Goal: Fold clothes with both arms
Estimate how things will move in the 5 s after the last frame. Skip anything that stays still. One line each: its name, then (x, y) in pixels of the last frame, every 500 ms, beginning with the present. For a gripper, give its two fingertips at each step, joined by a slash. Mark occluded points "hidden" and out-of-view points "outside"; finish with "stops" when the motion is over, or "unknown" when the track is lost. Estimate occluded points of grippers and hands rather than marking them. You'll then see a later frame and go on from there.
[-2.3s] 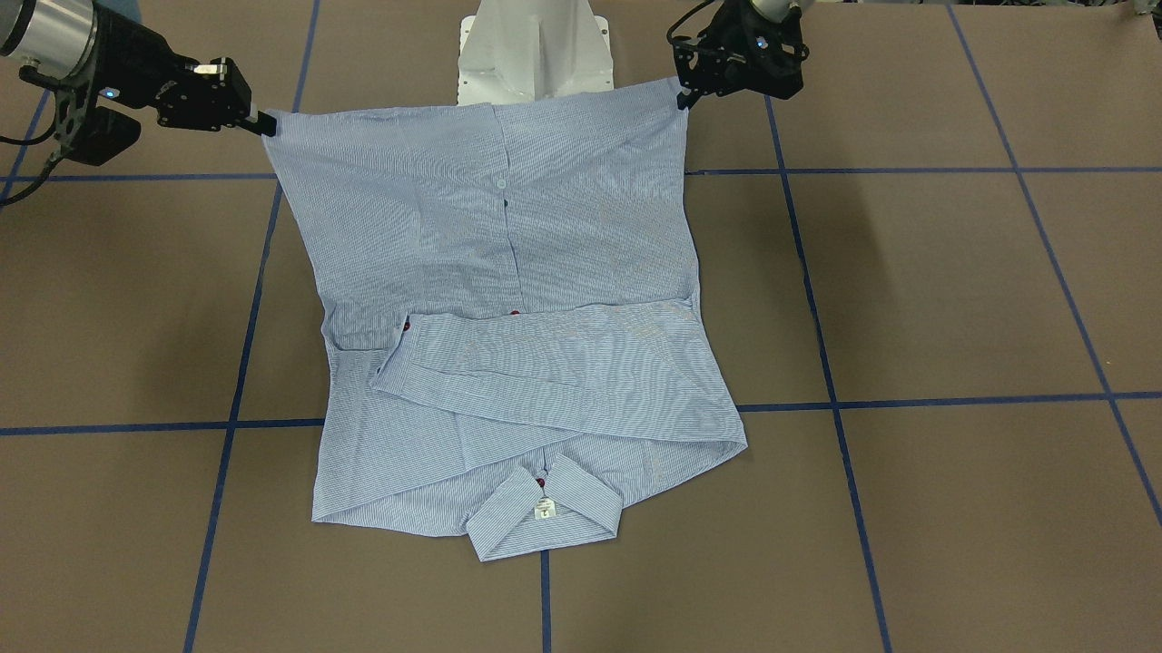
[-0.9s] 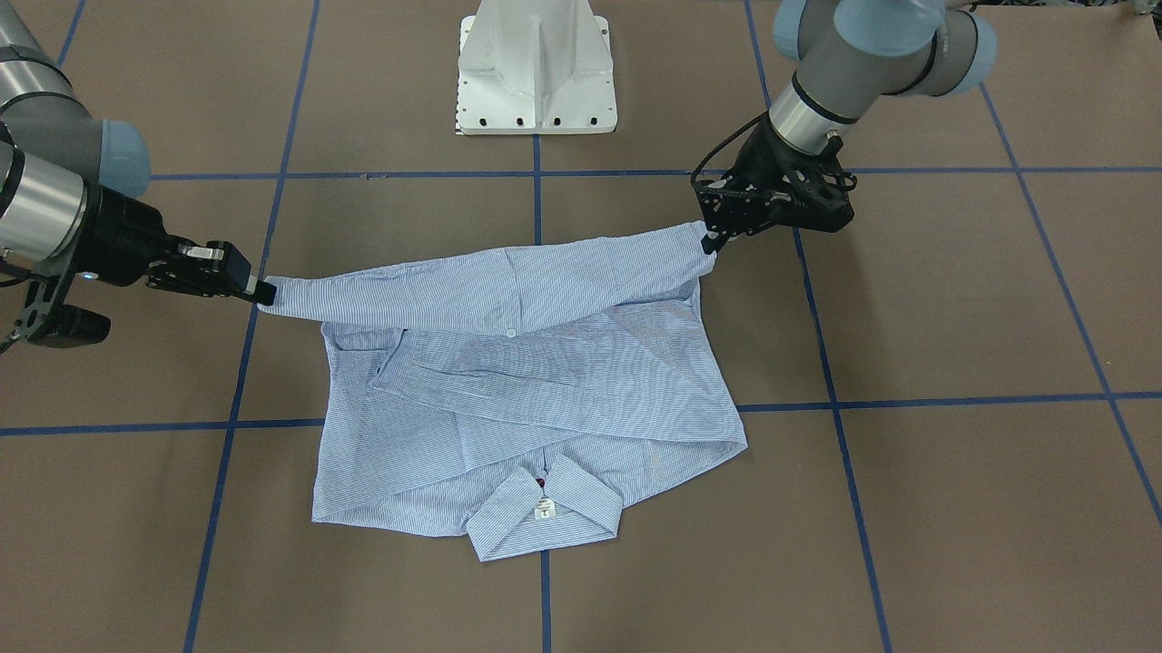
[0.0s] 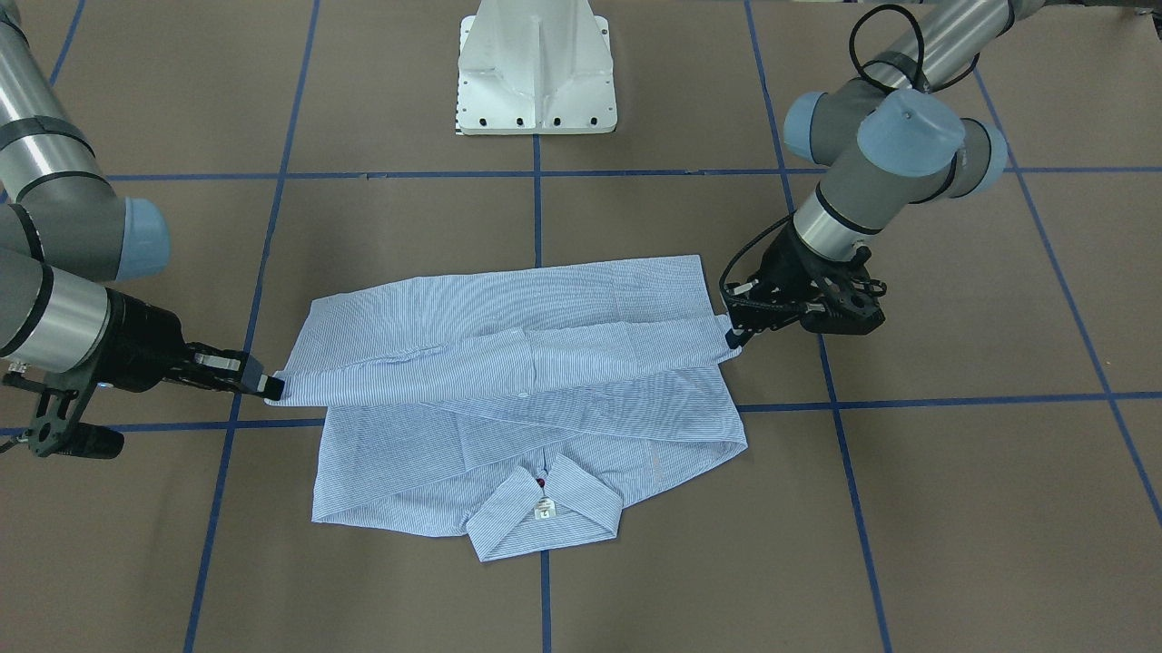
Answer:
light blue striped shirt: (525, 397) (525, 397) (525, 397) (525, 397) (525, 397) (525, 397) (525, 397) (525, 397) (523, 395) (494, 366) (464, 337)
robot's left gripper: (731, 345)/(730, 345) (741, 360)/(740, 360) (738, 362)/(737, 362) (744, 364)/(731, 364) (776, 363)/(719, 361) (778, 362)/(720, 360) stops
robot's right gripper: (280, 391)/(280, 391) (283, 412)/(282, 412) (292, 416)/(292, 416) (300, 420)/(289, 420) (311, 408)/(259, 405) (353, 343)/(299, 346) (355, 325)/(303, 327) (358, 324)/(309, 325) (350, 327)/(322, 327) (330, 322)/(330, 322) (313, 252)/(313, 252)

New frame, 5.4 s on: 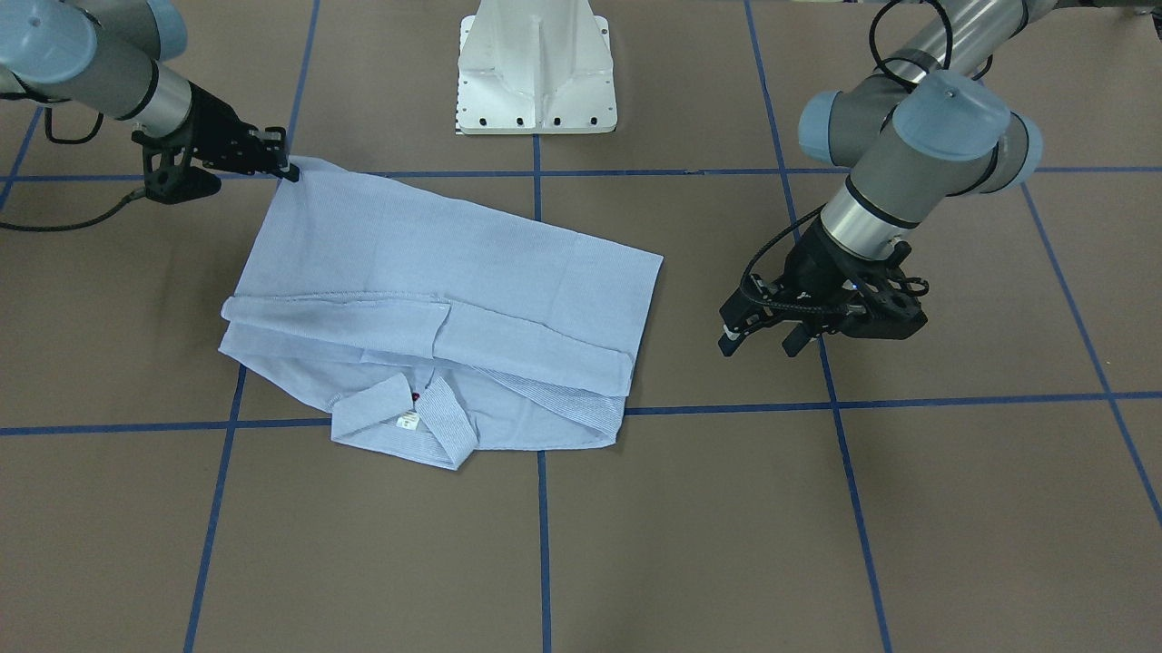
light blue striped shirt: (441, 314) (431, 285) (421, 258) (421, 258) (421, 258) (421, 258) (421, 258) (421, 258) (421, 258) (433, 275) (456, 309)
robot's left gripper: (784, 354)/(725, 352) (784, 352)/(725, 350) (778, 343)/(718, 339) (704, 281)/(650, 279) (645, 240)/(597, 245) (642, 241)/(597, 248) (639, 246)/(599, 254) (631, 252)/(605, 257) (618, 253)/(612, 255) (624, 274)/(624, 274) (652, 380)/(651, 380)
robot's right gripper: (297, 173)/(296, 173) (314, 89)/(312, 90) (355, 69)/(322, 86) (346, 99)/(298, 129) (323, 109)/(274, 144) (326, 115)/(277, 148) (327, 118)/(277, 151) (326, 120)/(276, 152) (324, 121)/(274, 153) (318, 124)/(269, 156) (307, 129)/(257, 161)

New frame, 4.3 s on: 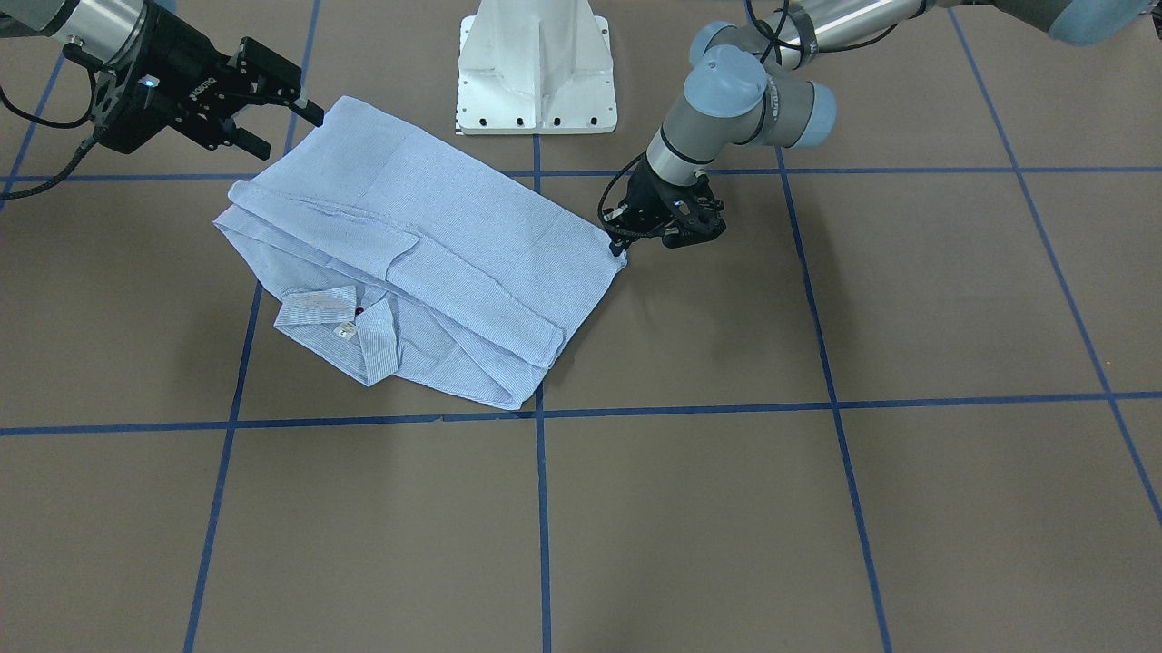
light blue striped shirt: (421, 258) (444, 292) (467, 327) (487, 358) (490, 374) (494, 384) stops
robot's left gripper: (615, 254)/(614, 254) (640, 323)/(640, 323) (649, 430)/(649, 430) (614, 489)/(614, 489) (612, 523)/(612, 523) (619, 525)/(594, 529) (680, 487)/(620, 492) (753, 430)/(699, 430) (800, 350)/(746, 345) (810, 289)/(754, 281) (796, 282)/(741, 274)
robot's right gripper: (322, 122)/(273, 154) (312, 126)/(263, 158) (303, 133)/(253, 164) (299, 138)/(249, 168) (298, 143)/(248, 173) (297, 159)/(245, 187) (333, 207)/(278, 230) (417, 242)/(352, 258) (465, 292)/(395, 303) (495, 345)/(427, 355) (518, 345)/(452, 354)

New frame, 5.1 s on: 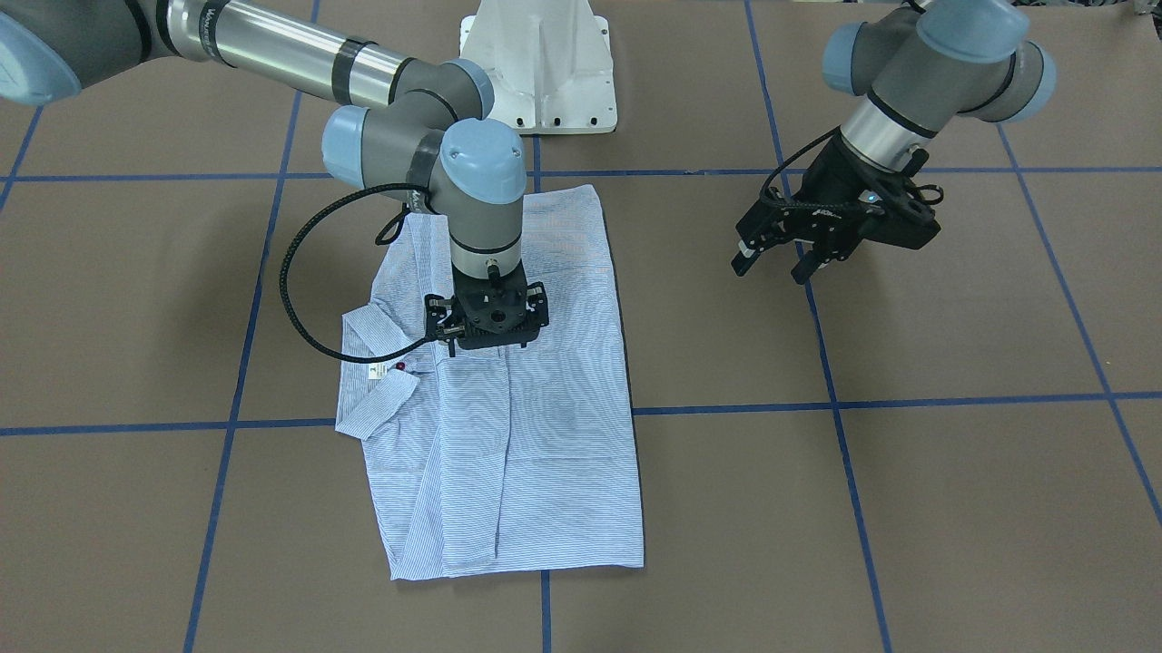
robot's left gripper: (792, 282)/(737, 273) (777, 280)/(722, 271) (771, 279)/(717, 271) (771, 279)/(716, 271) (760, 276)/(706, 267) (743, 271)/(689, 262) (732, 269)/(678, 260) (713, 266)/(659, 256) (703, 264)/(648, 253) (690, 256)/(635, 244) (641, 212)/(591, 206)
robot's right gripper: (520, 344)/(455, 353) (519, 344)/(456, 353) (514, 344)/(452, 352) (511, 344)/(449, 353) (503, 345)/(442, 354) (485, 349)/(423, 357) (445, 353)/(381, 363) (378, 357)/(310, 368) (334, 361)/(263, 373) (355, 336)/(281, 353) (356, 267)/(283, 288)

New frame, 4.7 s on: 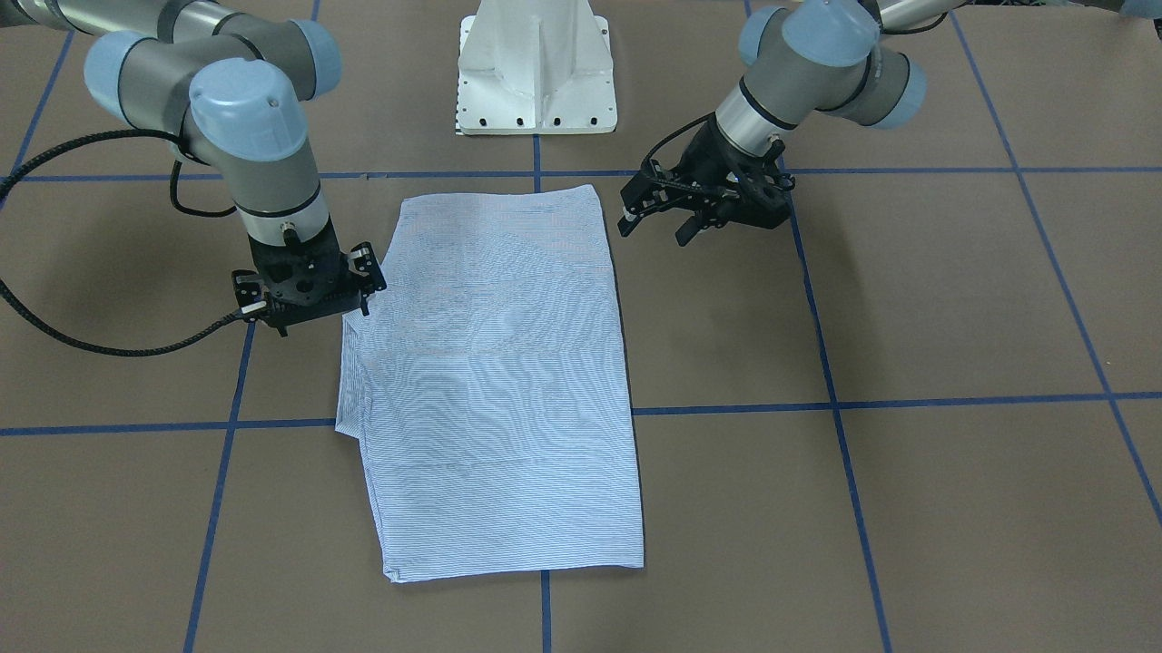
robot's left gripper: (675, 243)/(622, 234) (622, 196)/(573, 193) (600, 185)/(555, 187) (598, 199)/(560, 201) (591, 204)/(568, 206) (581, 206)/(579, 206) stops
robot's right gripper: (362, 312)/(288, 331) (355, 248)/(282, 269) (362, 230)/(290, 250) (362, 229)/(291, 250) (363, 229)/(291, 250) (364, 228)/(293, 248) (395, 218)/(326, 228) (450, 202)/(390, 195) (440, 206)/(386, 190) stops

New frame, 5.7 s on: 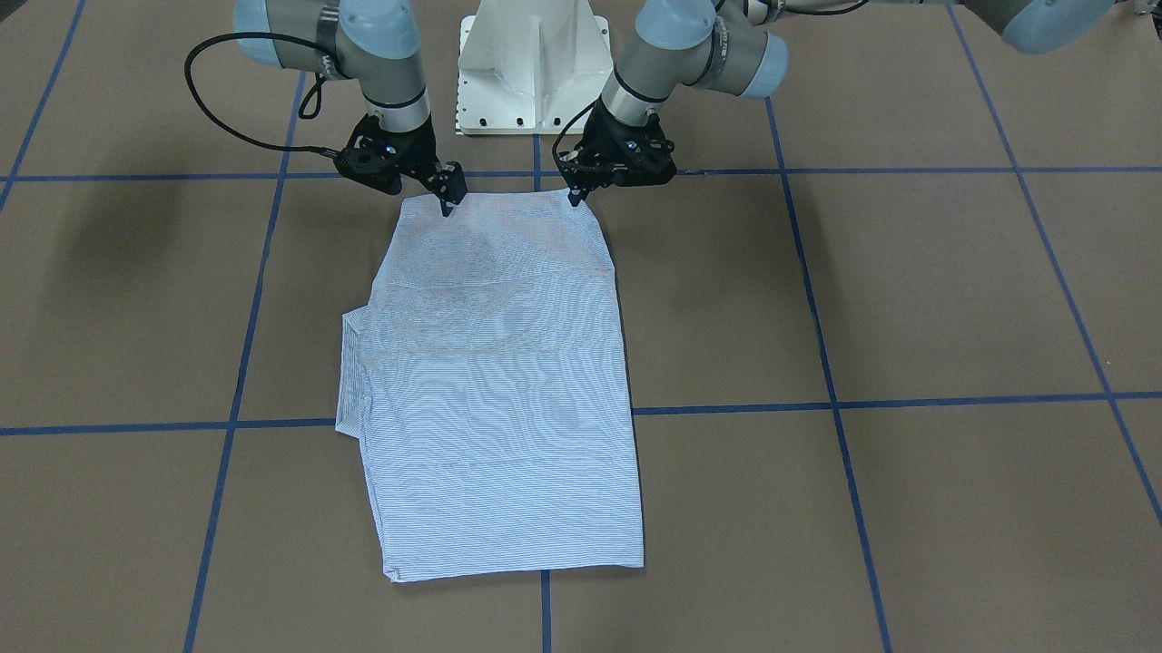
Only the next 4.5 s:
light blue striped shirt: (499, 388) (499, 388) (499, 388) (499, 388) (499, 388) (499, 388) (499, 386) (499, 381) (507, 343) (520, 285)
robot's left gripper: (573, 205)/(573, 205) (573, 205)/(572, 205) (572, 204)/(572, 204) (573, 205)/(573, 205) (573, 206)/(573, 206) (573, 205)/(573, 206) (572, 203)/(571, 203) (572, 177)/(572, 177) (582, 146)/(582, 146) (597, 104)/(597, 104)
robot's right gripper: (447, 214)/(396, 195) (443, 220)/(394, 199) (444, 220)/(397, 201) (438, 219)/(408, 207) (436, 219)/(417, 211) (429, 217)/(427, 216) (434, 215)/(432, 214) (442, 198)/(441, 197) (445, 158)/(444, 157) (445, 116)/(444, 116)

